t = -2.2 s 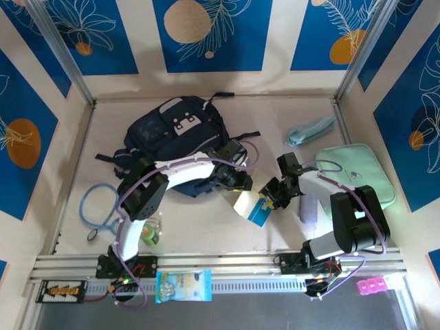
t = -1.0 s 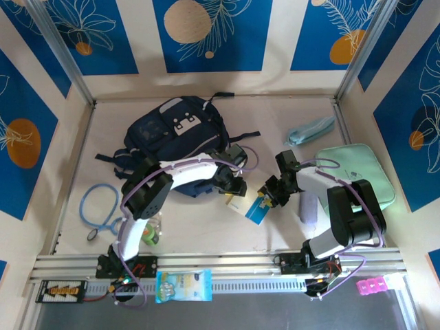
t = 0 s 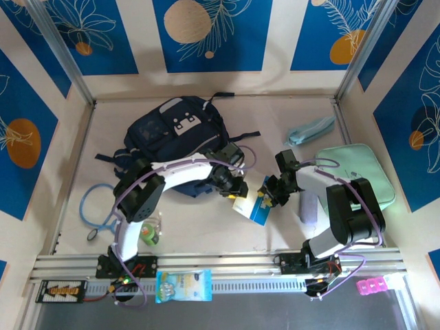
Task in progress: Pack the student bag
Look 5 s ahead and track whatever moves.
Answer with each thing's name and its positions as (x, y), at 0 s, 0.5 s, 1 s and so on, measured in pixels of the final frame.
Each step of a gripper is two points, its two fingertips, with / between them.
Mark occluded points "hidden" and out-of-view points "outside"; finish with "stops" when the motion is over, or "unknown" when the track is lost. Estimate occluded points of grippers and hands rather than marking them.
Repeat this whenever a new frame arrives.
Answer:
blue and white notebook: (254, 198) (245, 175) (237, 152) (225, 127) (216, 109) (214, 107) (224, 112) (248, 123) (266, 140) (266, 143) (266, 145)
robot's left gripper: (238, 198)/(244, 199) (245, 196)/(246, 196) (237, 172)/(237, 172) (215, 133)/(215, 133) (213, 119)/(213, 119) (213, 118)/(213, 118) (203, 129)/(210, 122) (181, 140)/(204, 141) (193, 156)/(206, 166) (195, 154)/(204, 162) (199, 156)/(199, 156)
robot's right gripper: (261, 197)/(266, 203) (260, 196)/(265, 202) (259, 174)/(268, 185) (240, 147)/(244, 161) (232, 128)/(229, 140) (228, 122)/(226, 126) (233, 124)/(233, 124) (261, 133)/(262, 133) (271, 148)/(271, 149) stops

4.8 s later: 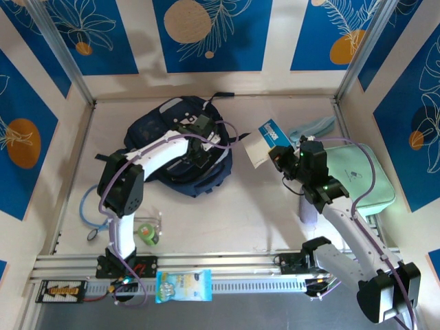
blue and white notebook: (266, 144) (267, 146) (232, 150) (208, 142) hidden hidden hidden hidden hidden hidden hidden
navy blue backpack: (179, 146) (182, 147) (187, 151) (189, 151) (188, 150) (188, 150) (192, 149) stops
robot's left gripper: (196, 157)/(201, 161) (194, 137)/(194, 137) (193, 129)/(193, 129) (196, 124)/(196, 124) (194, 123)/(194, 123) (194, 122)/(194, 122) (205, 132)/(205, 132) (203, 141)/(221, 140) (145, 165)/(162, 154) (152, 168)/(158, 161) (157, 163)/(158, 163)
robot's right gripper: (271, 151)/(272, 151) (271, 154)/(272, 154) (243, 157)/(244, 157) (221, 151)/(221, 151) (203, 148)/(205, 151) (206, 141)/(212, 150) (238, 154)/(245, 163) (251, 165)/(260, 173) (237, 172)/(249, 180) (229, 174)/(242, 182) (229, 176)/(237, 180)

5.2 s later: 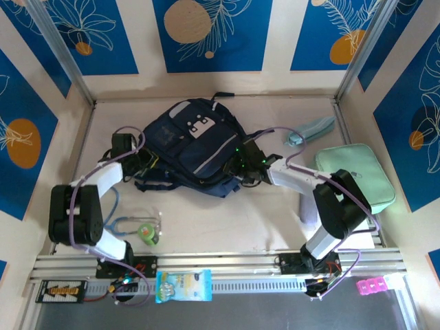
navy blue backpack: (193, 147) (198, 145) (203, 143) (204, 144) (204, 144) (204, 144) (205, 144) (205, 144) (205, 144) (205, 143) (199, 142)
robot's left gripper: (155, 160)/(156, 160) (162, 167)/(162, 167) (174, 169)/(174, 169) (177, 168)/(177, 168) (178, 168)/(178, 168) (178, 168)/(178, 168) (178, 169)/(178, 169) (178, 169)/(178, 169) (177, 169)/(177, 169) (177, 170)/(177, 170) (164, 162)/(171, 154)
robot's right gripper: (230, 170)/(238, 174) (236, 152)/(244, 156) (229, 166)/(240, 166) (194, 181)/(198, 180) (193, 174)/(199, 173) (196, 172)/(200, 171) (213, 177)/(216, 176) (212, 176)/(216, 175) (218, 176)/(219, 176) (245, 175)/(246, 175) (218, 180)/(219, 180)

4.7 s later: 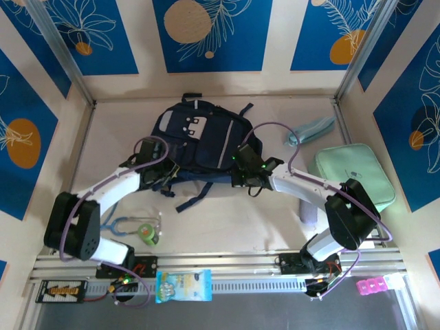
navy blue backpack: (205, 142) (195, 142) (187, 142) (188, 142) (188, 142) (186, 142) (180, 143) (175, 144) (175, 144) (175, 144) (177, 147)
robot's left gripper: (175, 170)/(175, 169) (156, 164)/(166, 155) (159, 180)/(168, 168) (168, 170)/(169, 168) (168, 170)/(168, 170) (165, 172)/(169, 167) (147, 179)/(156, 166) (155, 184)/(158, 177) (157, 182)/(157, 182) (152, 179)/(155, 176) (165, 164)/(178, 163)
robot's right gripper: (239, 178)/(240, 177) (202, 180)/(202, 180) (187, 181)/(187, 181) (194, 180)/(194, 180) (214, 178)/(215, 178) (226, 169)/(226, 169) (192, 177)/(192, 177) (181, 182)/(181, 182) (197, 181)/(198, 181) (213, 167)/(213, 167) (212, 173)/(212, 173)

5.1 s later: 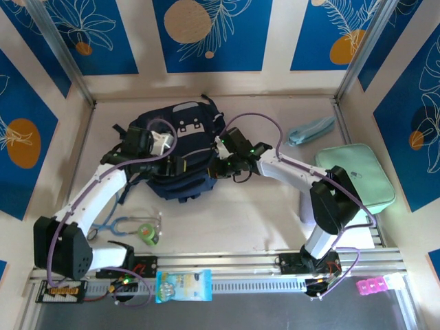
navy blue backpack: (177, 148) (177, 148) (178, 150) (178, 150) (177, 149) (177, 149) (181, 151) (190, 154) (198, 156) (202, 157) (203, 156)
robot's left gripper: (171, 165)/(184, 166) (190, 170)/(197, 179) (194, 173)/(198, 179) (196, 178)/(200, 183) (197, 177)/(197, 177) (195, 175)/(195, 175) (194, 181)/(194, 182) (195, 186)/(195, 186) (200, 194)/(200, 194) (193, 180)/(200, 194) (197, 169)/(202, 185)
robot's right gripper: (212, 173)/(212, 173) (211, 174)/(211, 174) (212, 176)/(212, 176) (211, 175)/(211, 175) (216, 171)/(216, 171) (224, 154)/(225, 153) (227, 149)/(227, 149) (232, 153)/(233, 153) (250, 166)/(250, 166) (248, 152)/(261, 153) (259, 156)/(276, 160)

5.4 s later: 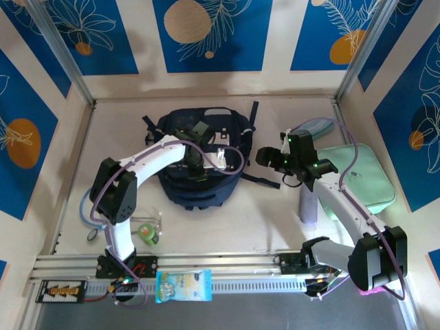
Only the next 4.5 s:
navy blue backpack: (203, 155) (201, 156) (200, 157) (198, 161) (197, 164) stops
robot's left gripper: (202, 172)/(202, 177) (199, 165)/(199, 165) (195, 163)/(196, 163) (195, 162)/(195, 162) (195, 168)/(195, 168) (195, 169)/(195, 169) stops
robot's right gripper: (260, 156)/(275, 161) (258, 156)/(273, 161) (234, 144)/(245, 149) (228, 150)/(238, 156) (231, 131)/(242, 136) (229, 143)/(239, 147) (231, 150)/(238, 154) (234, 153)/(238, 155) (235, 155)/(236, 155) (236, 166)/(237, 166)

